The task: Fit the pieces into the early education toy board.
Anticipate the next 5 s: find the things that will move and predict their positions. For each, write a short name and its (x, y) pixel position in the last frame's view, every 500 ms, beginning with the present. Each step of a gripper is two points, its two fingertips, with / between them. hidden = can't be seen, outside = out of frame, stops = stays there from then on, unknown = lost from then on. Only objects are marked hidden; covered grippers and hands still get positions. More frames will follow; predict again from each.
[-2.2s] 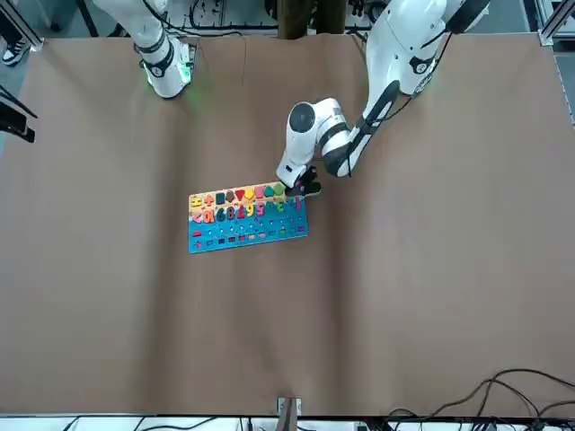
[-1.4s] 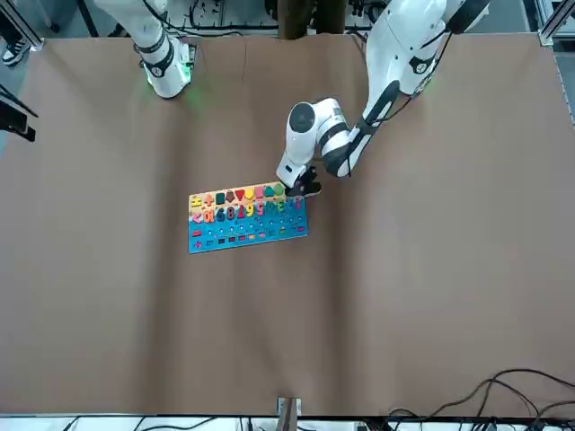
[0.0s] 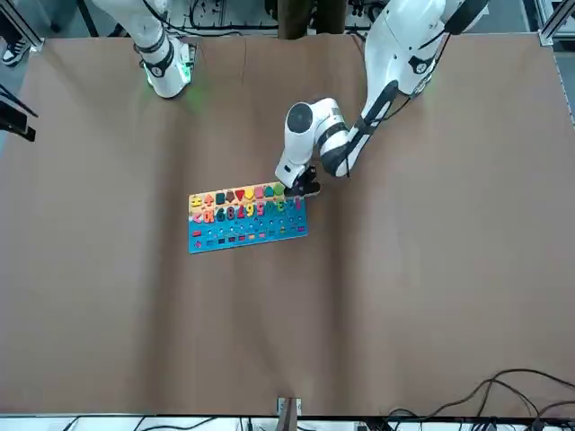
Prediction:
right gripper: (286, 191)/(292, 188) (285, 191)/(292, 188) (285, 191)/(292, 188) (285, 191)/(292, 188) (285, 192)/(293, 189) (284, 193)/(294, 189) (289, 202)/(303, 197) (328, 233)/(348, 226) (392, 247)/(423, 239) (448, 228)/(487, 220) (496, 178)/(539, 173)
left gripper: (33, 141)/(0, 132) (33, 141)/(0, 132) (32, 143)/(0, 134) (25, 151)/(0, 142) (22, 158)/(0, 149) (27, 163)/(0, 154) (31, 168)/(0, 159) (36, 174)/(0, 166) (35, 185)/(0, 179) (42, 221)/(0, 221) (46, 224)/(3, 225)

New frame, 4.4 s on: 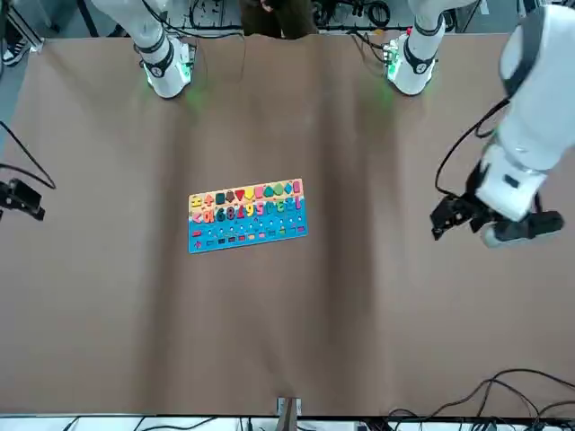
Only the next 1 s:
right gripper: (437, 239)/(474, 231) (493, 184)/(535, 179) (508, 154)/(551, 151)

